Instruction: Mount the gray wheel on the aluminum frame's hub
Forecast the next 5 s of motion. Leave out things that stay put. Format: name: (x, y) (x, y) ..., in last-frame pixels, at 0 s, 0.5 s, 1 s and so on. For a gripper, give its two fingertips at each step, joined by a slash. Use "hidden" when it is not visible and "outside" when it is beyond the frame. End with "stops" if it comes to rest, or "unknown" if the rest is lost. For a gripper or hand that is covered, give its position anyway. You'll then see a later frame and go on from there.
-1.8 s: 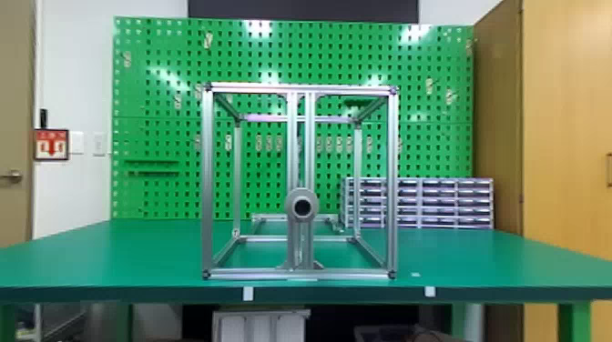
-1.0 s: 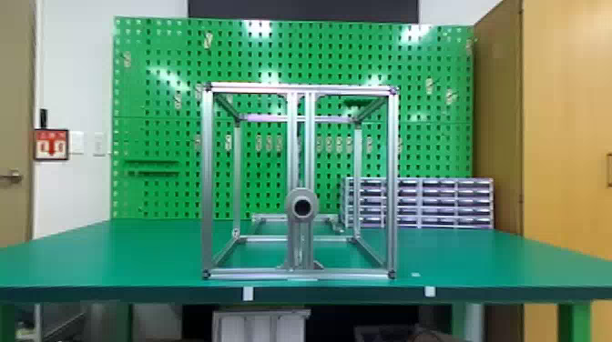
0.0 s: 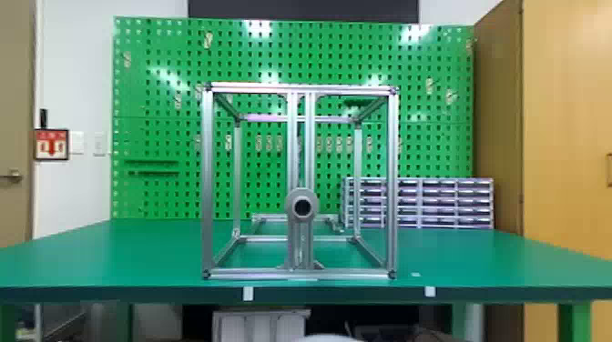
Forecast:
gray five-spoke wheel: (326, 340) (311, 340) (294, 327) (278, 279) (285, 250) (289, 228) (286, 216) (291, 216) (296, 217) (303, 219) (303, 222)
robot's left gripper: outside outside outside outside outside outside outside outside outside (154, 311)/(224, 305) (178, 282)/(233, 264)
robot's right gripper: outside outside (376, 337)/(383, 338) (359, 289)/(366, 291) (373, 253)/(380, 255) (370, 237)/(376, 238) (370, 231)/(377, 233) (369, 229)/(376, 230) (376, 232)/(383, 234) (384, 233)/(390, 235) (381, 235)/(388, 237)

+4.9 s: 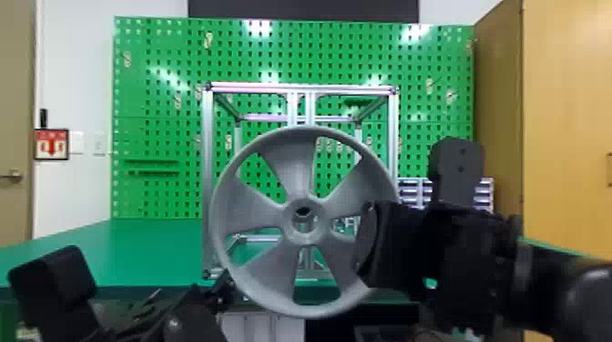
gray five-spoke wheel: (304, 222) (299, 224) (294, 227) (293, 227) (292, 227) (292, 227) (292, 225) (291, 222) (290, 217) (290, 214) (292, 211)
robot's left gripper: (171, 284)/(228, 267) (180, 264)/(229, 243) (182, 259)/(226, 237) (196, 260)/(233, 242) (206, 250)/(229, 240) (212, 247)/(223, 242) (212, 242)/(223, 237) (212, 229)/(223, 224) (210, 225)/(222, 219) (214, 220)/(231, 214) (218, 220)/(235, 213)
robot's right gripper: (382, 235)/(389, 236) (377, 237)/(383, 238) (373, 237)/(380, 238) (371, 236)/(378, 238) (372, 237)/(379, 238) (372, 238)/(379, 239) (373, 239)/(379, 240) (367, 237)/(373, 238) (363, 230)/(369, 232) (363, 228)/(369, 229) (363, 223)/(369, 224)

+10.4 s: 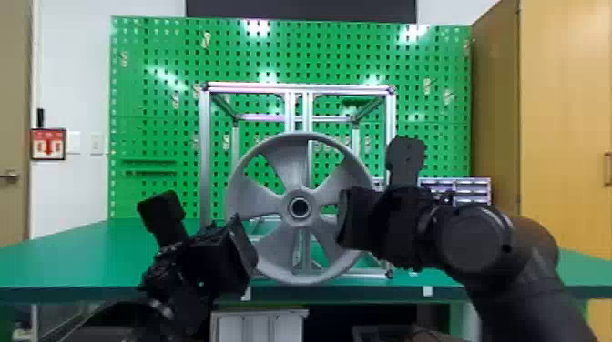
robot's left gripper: (211, 218)/(230, 212) (211, 216)/(230, 211) (213, 217)/(233, 212) (212, 217)/(235, 211) (205, 221)/(235, 212) (205, 224)/(245, 214) (204, 226)/(250, 214) (204, 225)/(251, 214) (202, 221)/(249, 210) (189, 226)/(238, 216) (169, 243)/(223, 238)
robot's right gripper: (370, 221)/(376, 222) (372, 224)/(378, 225) (372, 224)/(378, 225) (371, 223)/(382, 225) (366, 222)/(389, 226) (356, 220)/(391, 227) (344, 219)/(397, 229) (338, 216)/(390, 226) (337, 215)/(389, 227) (338, 221)/(392, 235) (356, 248)/(413, 263)

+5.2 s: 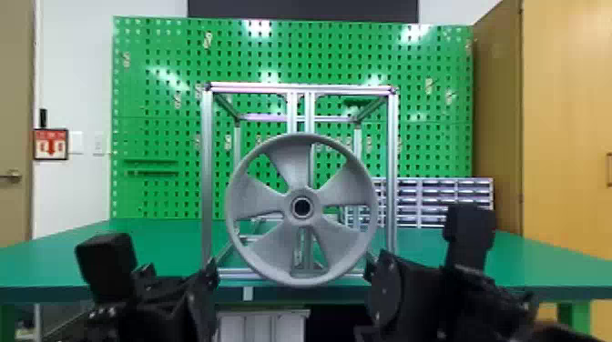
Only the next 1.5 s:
robot's left gripper: (159, 259)/(214, 255) (121, 305)/(182, 301) outside/(166, 340) (76, 340)/(144, 340)
robot's right gripper: (366, 263)/(425, 278) (385, 315)/(448, 331) outside outside

